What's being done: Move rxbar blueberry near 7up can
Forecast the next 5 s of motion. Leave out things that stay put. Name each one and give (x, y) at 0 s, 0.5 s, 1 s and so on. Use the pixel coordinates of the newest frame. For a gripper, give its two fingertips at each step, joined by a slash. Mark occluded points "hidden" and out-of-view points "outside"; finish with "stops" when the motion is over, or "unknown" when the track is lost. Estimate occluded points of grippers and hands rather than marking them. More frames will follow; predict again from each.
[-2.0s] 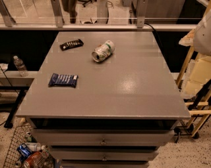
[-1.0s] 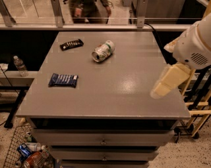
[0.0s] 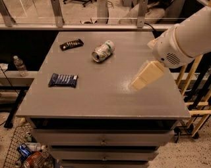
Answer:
blue rxbar blueberry bar: (63, 81) (63, 81) (63, 81) (63, 81) (63, 81) (63, 81) (63, 81) (63, 81) (63, 81) (60, 82) (59, 82)
robot gripper: (131, 88)/(148, 45) (106, 95)/(124, 54) (83, 98)/(103, 62) (80, 99)/(99, 63) (72, 102)/(92, 65) (64, 103)/(86, 67) (57, 102)/(81, 69) (53, 100)/(77, 69) (51, 96)/(75, 69) (53, 90)/(69, 72) (55, 86)/(66, 74)

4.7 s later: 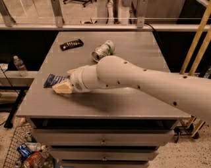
blue rxbar blueberry bar: (59, 82) (59, 82) (66, 79) (75, 75) (87, 73) (100, 71) (113, 70) (114, 68) (117, 64) (117, 64) (115, 62)
robot gripper: (54, 88)/(68, 73) (56, 85)/(66, 74) (63, 82)/(71, 72) (73, 78)/(80, 69) (85, 75)/(92, 66) (98, 74)/(105, 65) (111, 72)/(119, 63) (112, 71)/(120, 62) (114, 66)/(122, 58) (114, 65)/(121, 58) (114, 63)/(121, 56)

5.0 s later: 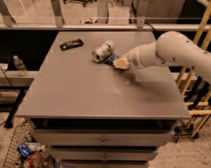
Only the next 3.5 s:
robot gripper: (114, 63)/(121, 56) (114, 62)/(120, 56) (113, 62)/(120, 56) (112, 63)/(121, 55) (110, 65)/(125, 54) (108, 68)/(128, 52) (112, 67)/(135, 50) (117, 65)/(141, 49)

